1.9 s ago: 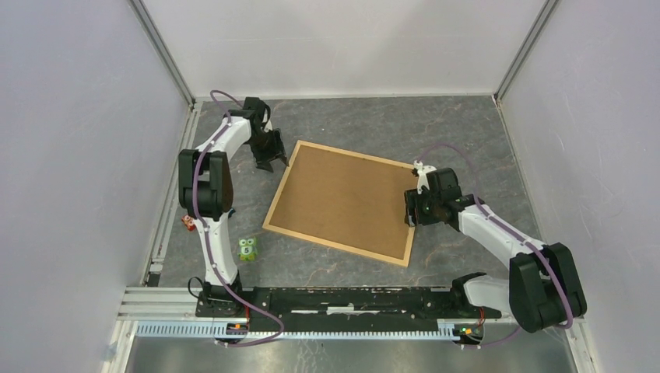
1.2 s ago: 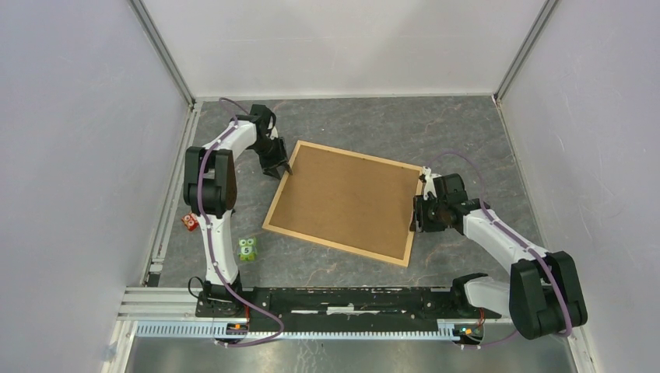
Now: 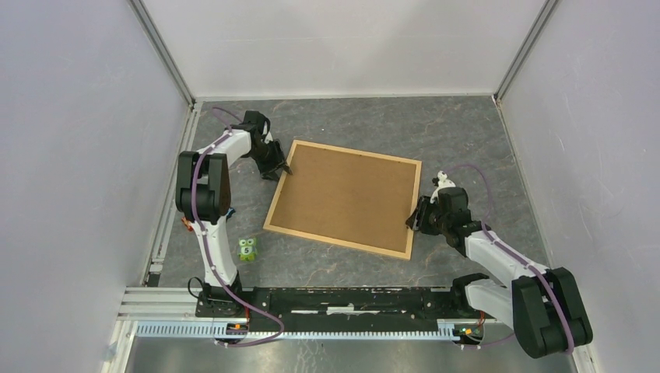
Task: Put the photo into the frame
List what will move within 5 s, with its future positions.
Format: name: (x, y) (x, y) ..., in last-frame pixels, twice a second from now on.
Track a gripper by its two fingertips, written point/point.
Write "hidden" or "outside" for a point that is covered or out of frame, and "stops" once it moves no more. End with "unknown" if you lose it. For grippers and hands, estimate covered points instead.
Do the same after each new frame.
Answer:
robot's left gripper: (281, 180)/(293, 174) (283, 185)/(295, 178) (283, 186)/(296, 179) (283, 186)/(296, 179) (283, 186)/(296, 179) (283, 186)/(296, 179) (283, 186)/(296, 179) (283, 186)/(296, 179) (277, 191)/(299, 182) (309, 238)/(333, 236) (278, 178)/(302, 165)
robot's right gripper: (407, 222)/(416, 223) (413, 232)/(425, 232) (417, 223)/(424, 223) (416, 224)/(421, 224) (414, 226)/(419, 226) (414, 225)/(419, 225) (413, 224)/(419, 224) (397, 215)/(419, 208) (401, 214)/(426, 208) (410, 216)/(436, 212) (416, 191)/(438, 193)

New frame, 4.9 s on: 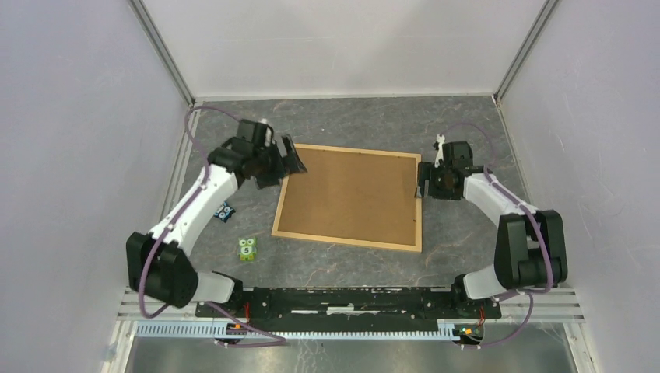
robot's right gripper: (416, 195)/(438, 196) (419, 169)/(432, 171) (420, 178)/(426, 178) (418, 178)/(424, 178) (418, 178)/(423, 179) (412, 176)/(420, 177) (413, 169)/(424, 169) (412, 177)/(420, 177) stops

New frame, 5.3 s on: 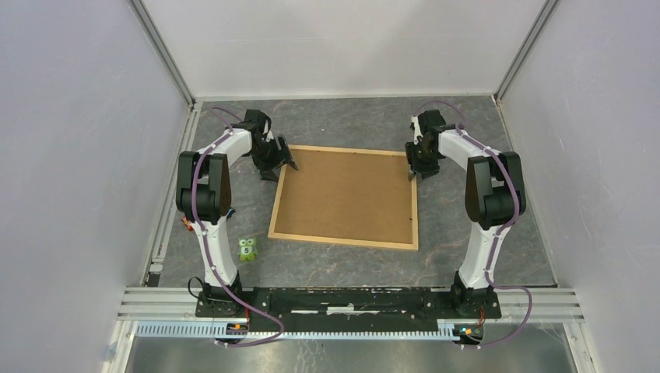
robot's left gripper: (280, 180)/(298, 169) (280, 180)/(298, 169) (280, 180)/(298, 169) (280, 180)/(298, 169) (280, 180)/(298, 170) (279, 182)/(301, 172) (302, 251)/(328, 241) (317, 250)/(341, 236) (299, 214)/(323, 202) (290, 194)/(315, 188) (289, 210)/(314, 205)
robot's right gripper: (410, 179)/(421, 178) (396, 173)/(416, 171) (413, 173)/(420, 173) (412, 177)/(418, 177) (411, 179)/(419, 178) (401, 176)/(425, 174) (387, 148)/(408, 144) (383, 156)/(401, 152) (400, 198)/(420, 197) (407, 218)/(431, 217) (411, 219)/(424, 218)

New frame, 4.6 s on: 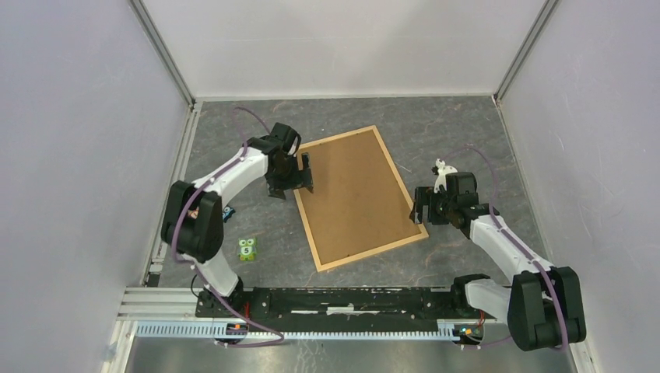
robot's left gripper: (287, 197)/(312, 191) (289, 212)/(314, 207) (289, 215)/(303, 213) (295, 215)/(300, 215) stops
robot's right gripper: (410, 216)/(434, 215) (408, 221)/(420, 220) (415, 212)/(427, 211) (413, 220)/(423, 218) (409, 219)/(417, 218) stops

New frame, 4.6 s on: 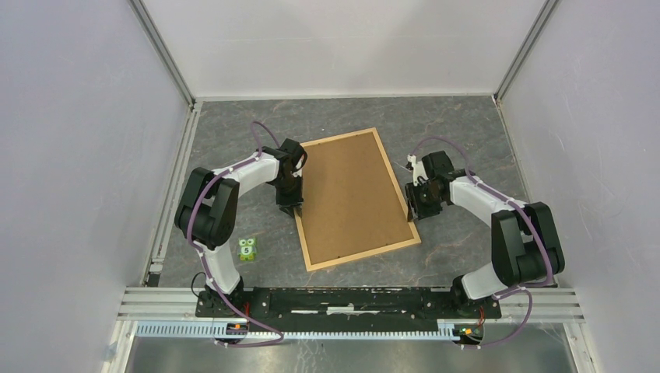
robot's right gripper: (408, 219)/(416, 218) (409, 219)/(416, 218) (407, 221)/(415, 220) (401, 220)/(418, 217) (402, 207)/(413, 204) (395, 183)/(402, 181) stops

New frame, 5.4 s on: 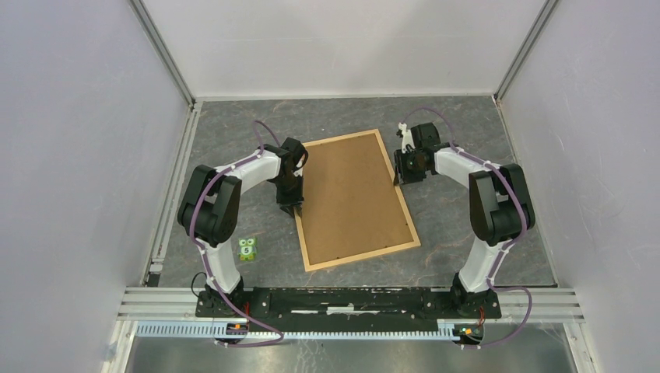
robot's right gripper: (396, 183)/(402, 182) (399, 184)/(405, 184) (397, 185)/(403, 184) (396, 186)/(402, 185) (395, 187)/(401, 186) (388, 186)/(398, 185) (391, 184)/(409, 182) (386, 206)/(403, 203) (391, 158)/(401, 157) (388, 161)/(394, 161) (386, 162)/(392, 162)

